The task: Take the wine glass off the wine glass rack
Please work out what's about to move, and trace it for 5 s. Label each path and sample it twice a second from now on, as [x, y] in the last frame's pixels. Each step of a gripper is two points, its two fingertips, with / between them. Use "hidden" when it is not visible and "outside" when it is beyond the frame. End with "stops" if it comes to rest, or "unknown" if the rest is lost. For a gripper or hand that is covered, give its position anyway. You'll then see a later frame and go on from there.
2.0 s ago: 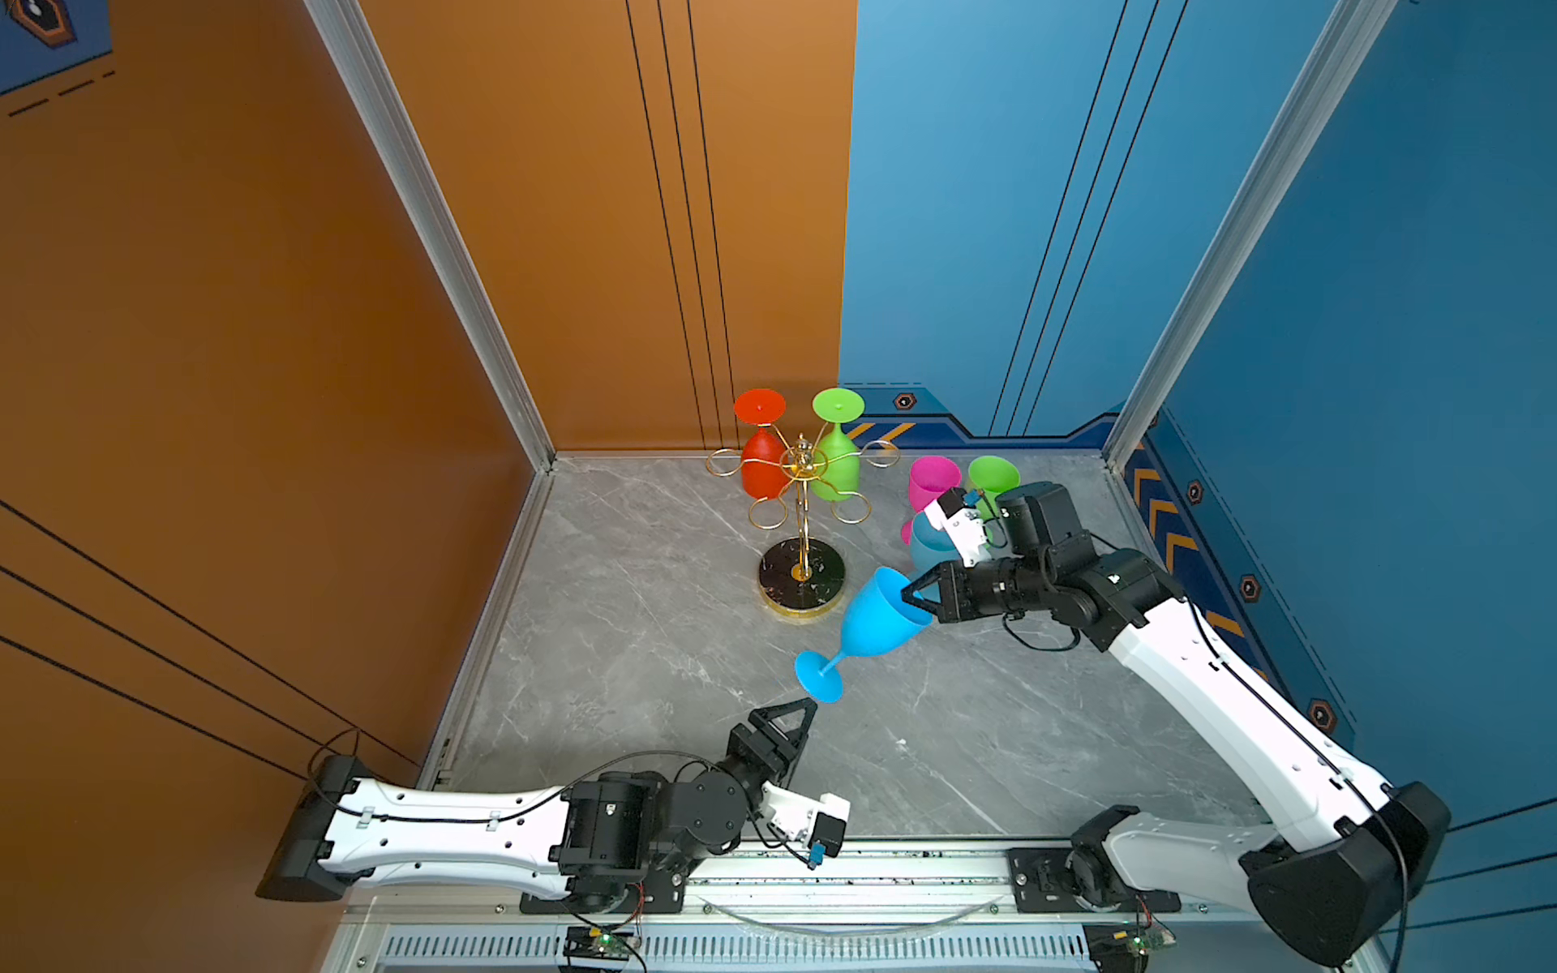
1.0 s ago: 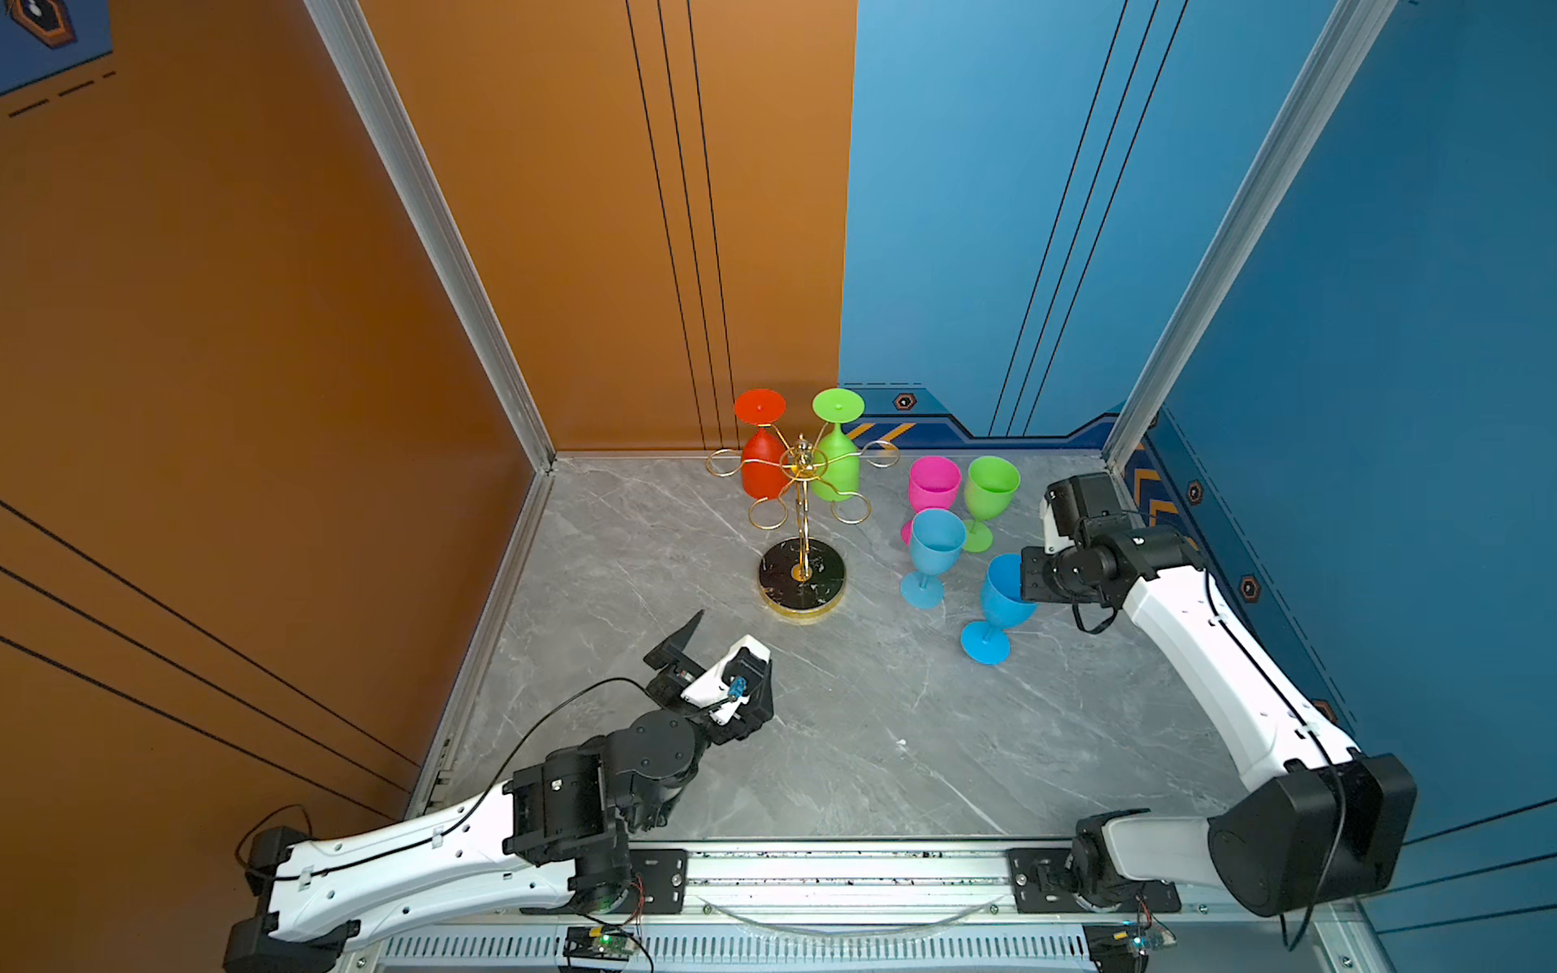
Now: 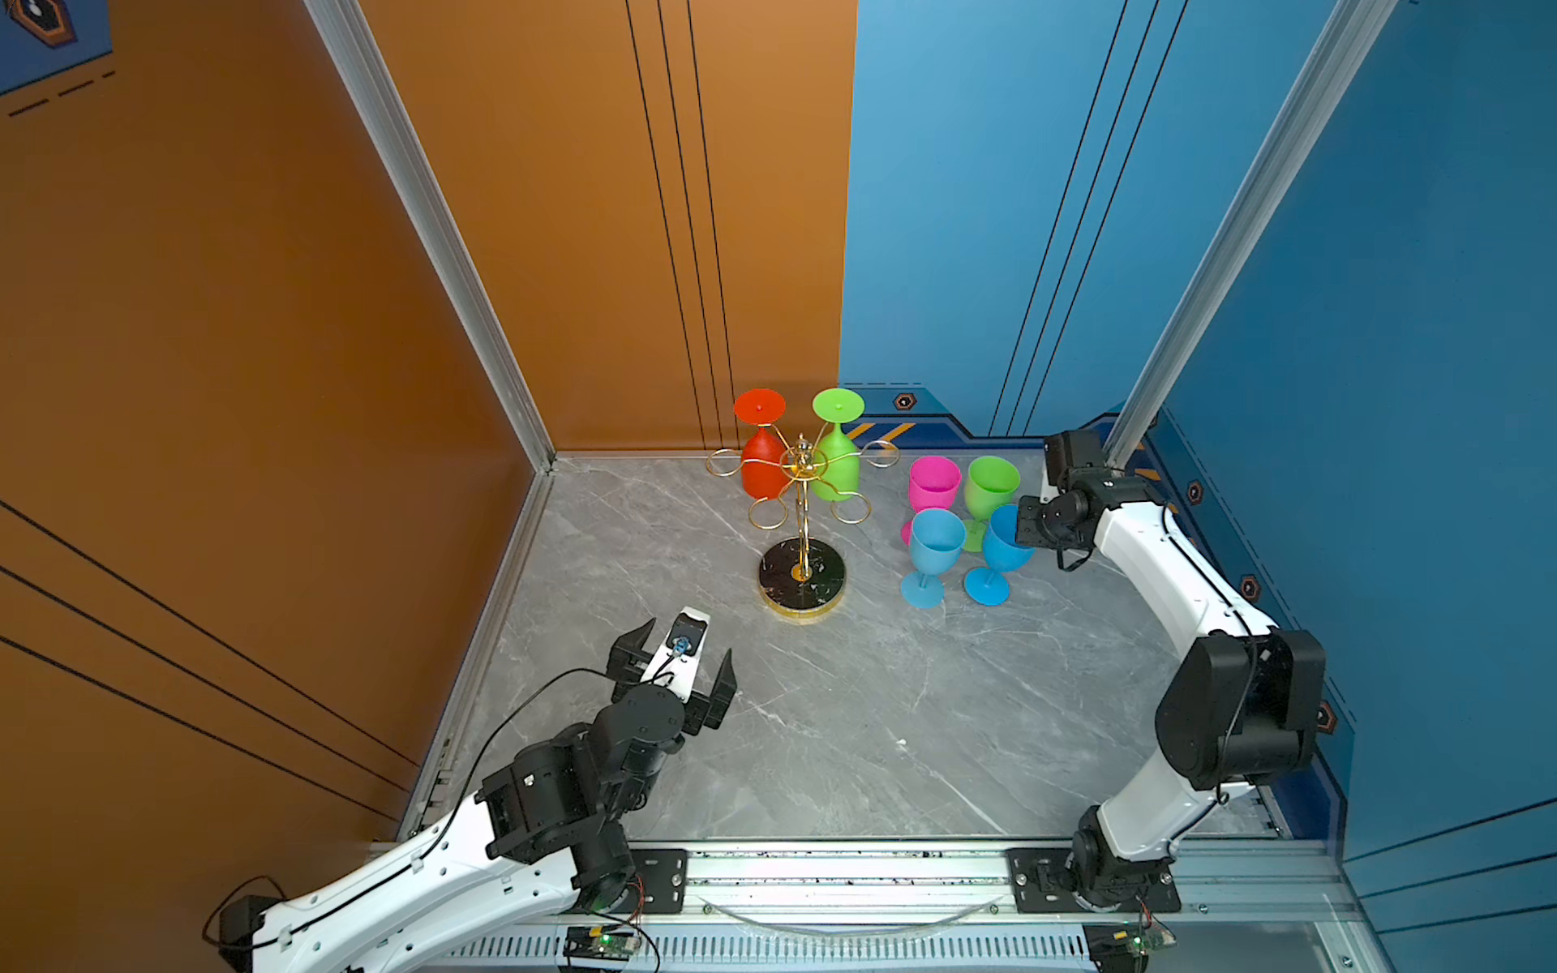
robot's left gripper: [656, 623]/[727, 652] [653, 623]/[724, 652] [652, 624]/[723, 653] [648, 617]/[719, 640] [633, 615]/[703, 627] [631, 613]/[699, 621] stops
robot's right gripper: [1038, 531]/[1039, 531] [1032, 531]/[1035, 532] [1015, 525]/[1050, 529] [990, 456]/[1034, 465] [930, 397]/[958, 414] [876, 388]/[891, 408] [858, 390]/[867, 403] [855, 403]/[858, 407] stops

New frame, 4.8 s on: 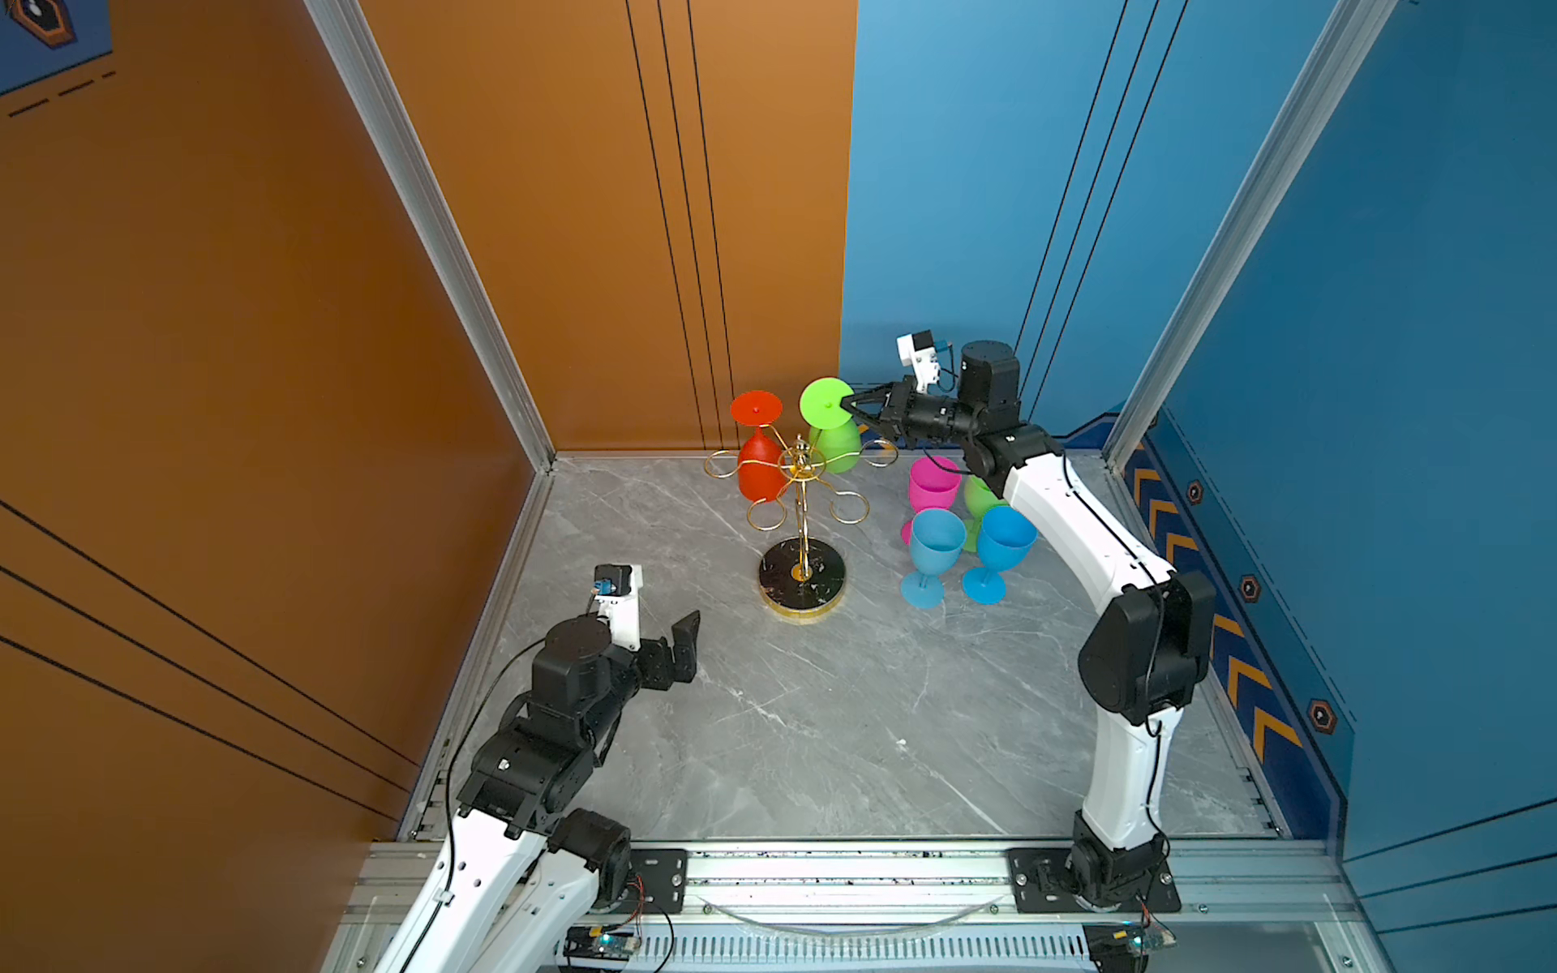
green wine glass: [832, 428] [834, 438] [838, 446] [867, 437] [924, 435] [970, 455] [955, 524] [917, 603] [844, 637] [819, 629] [804, 631]
robot's left gripper: [629, 609]/[697, 615] [629, 607]/[697, 613] [629, 607]/[697, 613] [632, 608]/[700, 615] [651, 610]/[715, 622] [673, 604]/[732, 623] [719, 607]/[762, 639] [766, 614]/[782, 640] [780, 639]/[785, 657] [787, 652]/[789, 665] [788, 667]/[788, 669]
robot's right gripper: [843, 402]/[843, 403] [845, 410]/[846, 411] [845, 423]/[846, 424] [879, 412]/[880, 412] [931, 419]/[932, 419] [980, 443]/[981, 443] [958, 533]/[959, 533] [921, 624]/[922, 623] [852, 660]/[852, 659] [818, 657]/[819, 655] [813, 644]/[814, 643]

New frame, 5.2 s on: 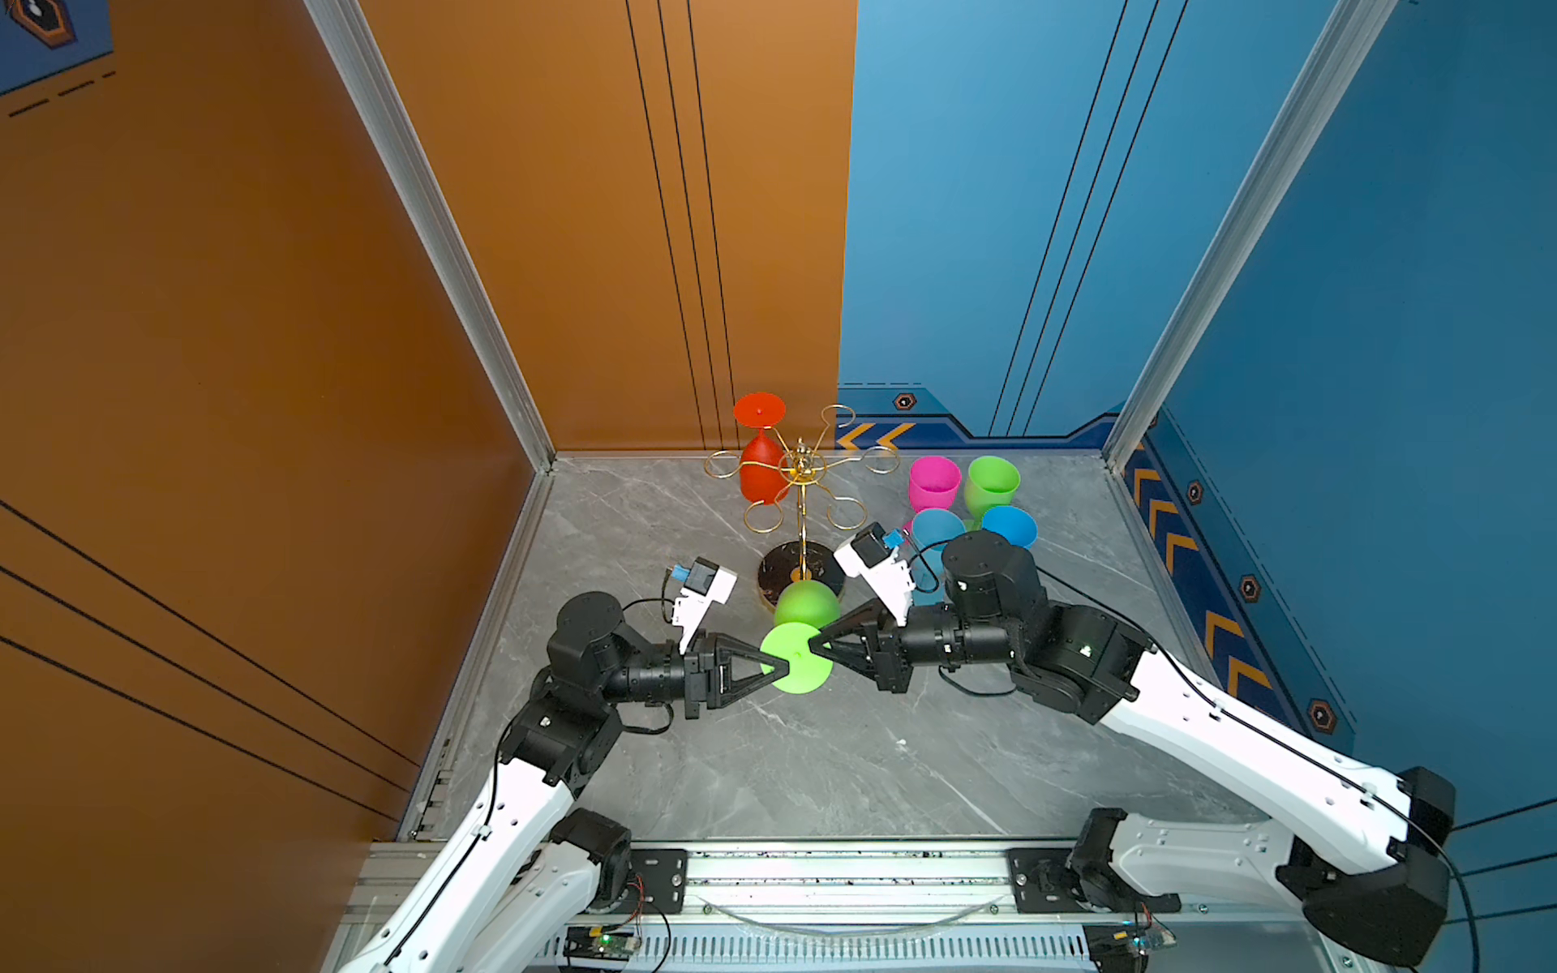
green wine glass: [800, 635] [775, 633] [775, 646] [777, 651] [774, 649] [778, 647] [791, 640] [795, 640] [825, 624] [872, 613] [918, 615]
robot's left gripper: [787, 668]/[787, 669] [772, 689]/[773, 691] [770, 735]/[771, 738] [760, 732]/[761, 735] [744, 718]/[744, 721] [735, 707]/[735, 709] [740, 695]/[739, 697] [740, 690]/[738, 695] [737, 678]/[734, 701] [707, 624]/[742, 676] [659, 574]/[724, 621]
robot's right gripper: [812, 643]/[815, 638] [870, 585]/[895, 571] [870, 586]/[903, 583] [878, 577]/[910, 578] [857, 598]/[889, 595] [822, 593]/[851, 590] [813, 607]/[825, 605] [820, 607]/[822, 607] [840, 596]/[841, 596] [915, 579]/[917, 578] [959, 587]/[961, 586]

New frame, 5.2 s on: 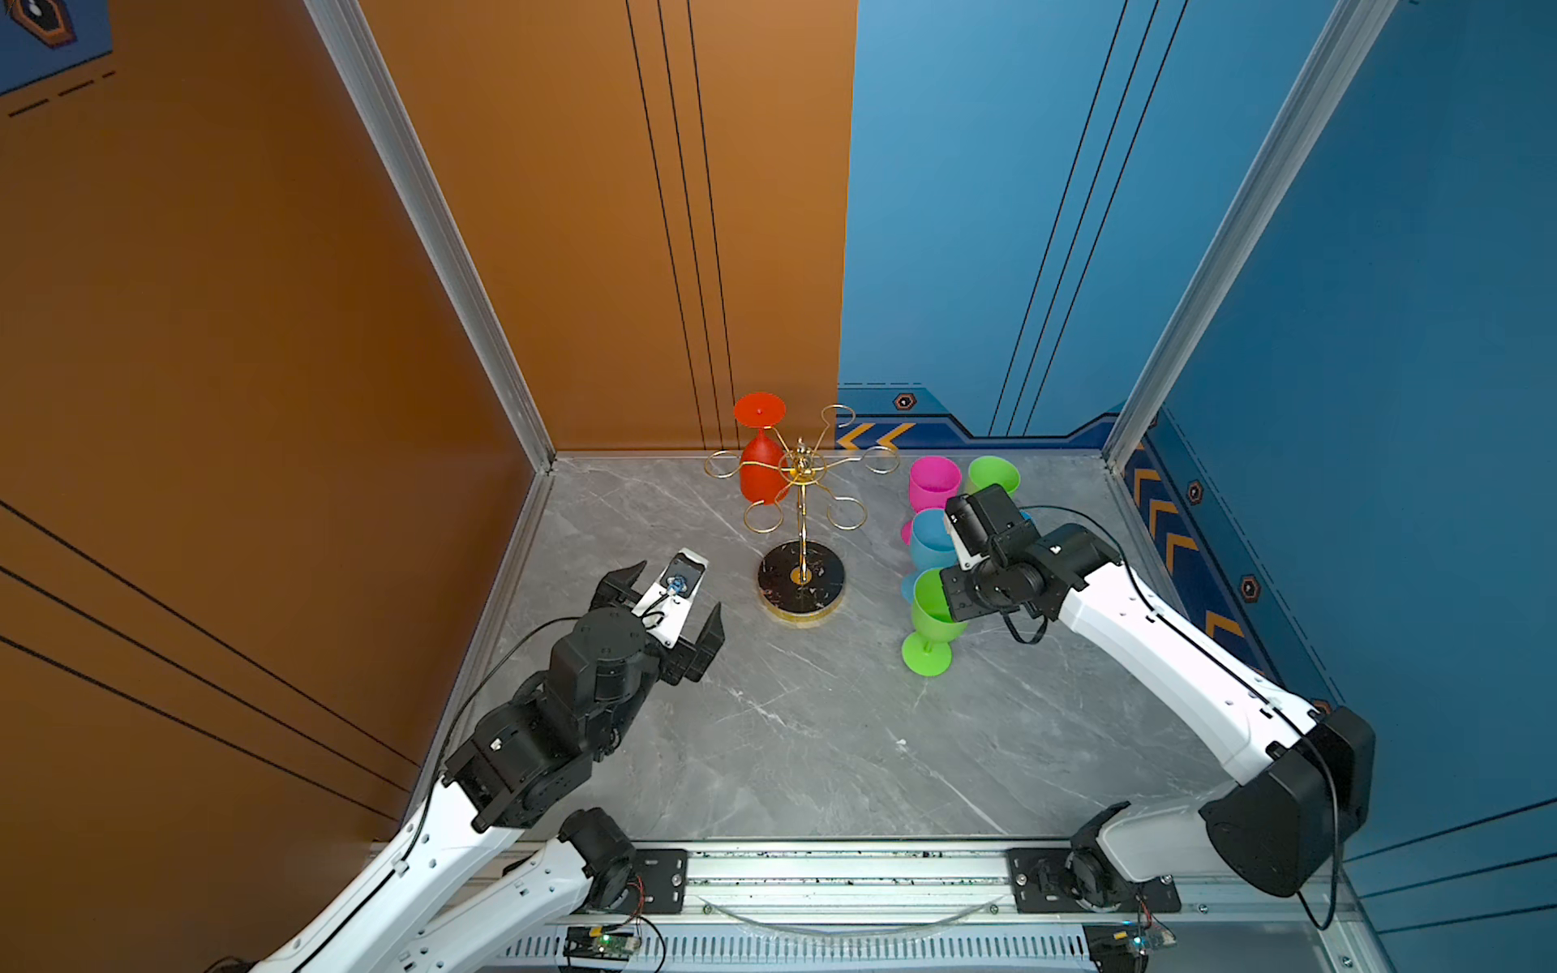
robot's left gripper: [647, 566]/[716, 605] [613, 546]/[686, 558] [609, 517]/[674, 511] [620, 455]/[672, 438] [676, 417]/[705, 398] [732, 415]/[747, 400] [744, 410]/[750, 403] [747, 403]/[749, 401] [747, 404]/[748, 402] [762, 407]/[764, 406] [780, 402]/[781, 400]
robot's right gripper: [963, 592]/[965, 591] [960, 592]/[962, 591] [962, 591]/[966, 590] [947, 590]/[987, 582] [961, 576]/[1016, 567] [968, 594]/[1024, 582] stops

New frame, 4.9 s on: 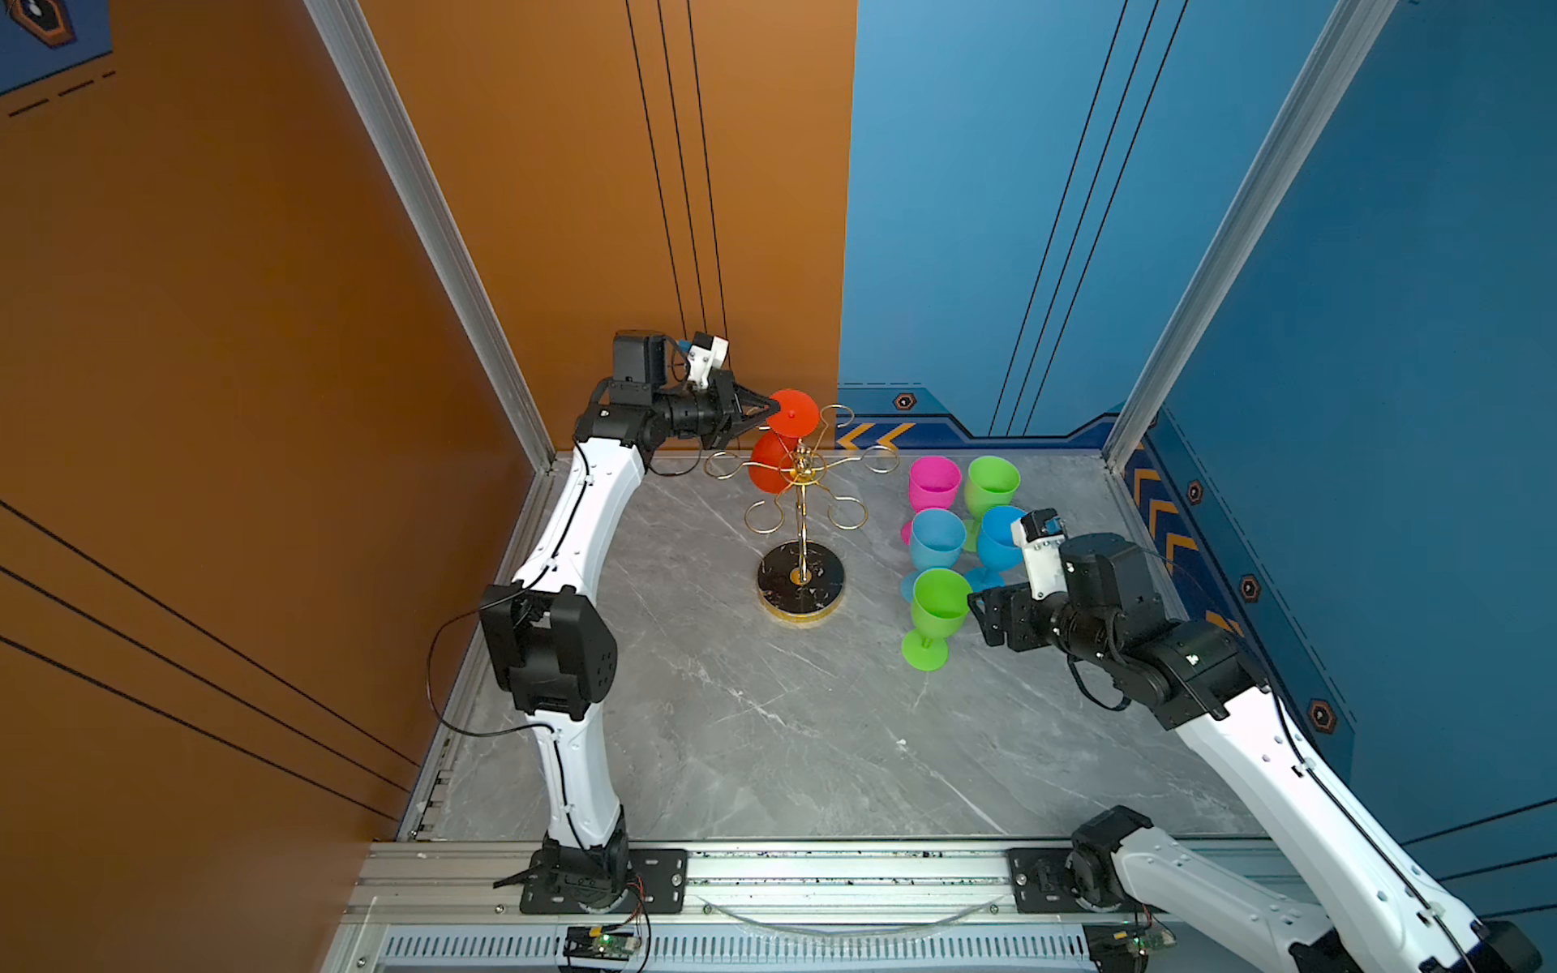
red wine glass: [781, 443] [792, 407] [744, 387] [674, 392] [629, 475] [663, 573] [742, 675] [789, 696] [809, 678] [824, 668] [839, 659]
robot's left gripper: [777, 406]/[778, 405] [785, 376]/[786, 374] [738, 357]/[739, 355] [679, 373]/[681, 373] [643, 462]/[646, 462] [684, 576]/[686, 577] [755, 707]/[756, 710] [783, 772]/[783, 776] [793, 761]/[793, 765] [797, 747]/[796, 750] [798, 734]/[797, 736]
robot's right gripper: [970, 600]/[1026, 589] [973, 601]/[1029, 591] [973, 603]/[1029, 595] [966, 602]/[1020, 595] [960, 604]/[1012, 597] [956, 609]/[1007, 603] [943, 623]/[989, 619] [914, 623]/[950, 624] [889, 616]/[922, 620] [880, 607]/[912, 611] [874, 619]/[893, 621]

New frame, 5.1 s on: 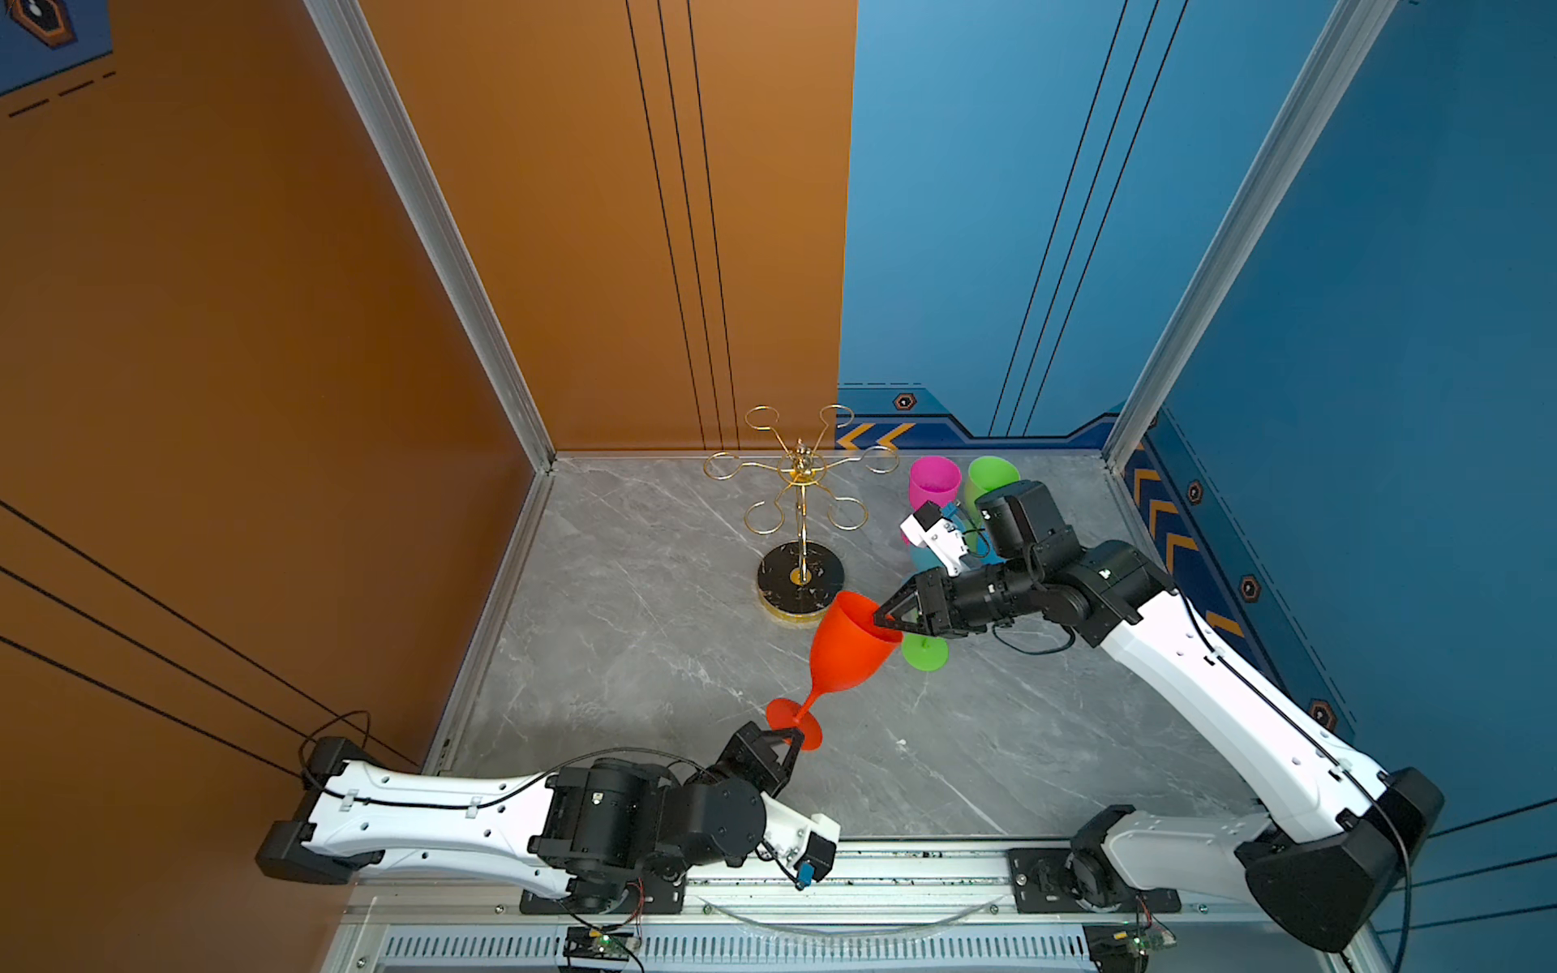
red wine glass: [842, 657] [852, 655] [881, 656] [966, 664] [1019, 630] [1010, 614] [1007, 611] [1007, 611] [997, 609] [981, 605] [978, 603]
robot's left gripper: [798, 732]/[797, 734] [801, 724]/[796, 730] [799, 698]/[792, 748] [722, 612]/[773, 667] [635, 593]/[705, 609] [614, 595]/[680, 597] [615, 594]/[679, 595] [617, 593]/[680, 595] [616, 591]/[678, 593] stops
robot's right gripper: [876, 620]/[890, 622] [882, 622]/[883, 623] [907, 626]/[908, 626] [1002, 638]/[1003, 637] [1056, 611]/[1058, 611] [1047, 593]/[1048, 593] [1039, 592]/[1044, 593] [1022, 588]/[1062, 592] [1058, 557]/[1128, 574] [1048, 585]/[1112, 603] [1032, 582]/[1095, 599]

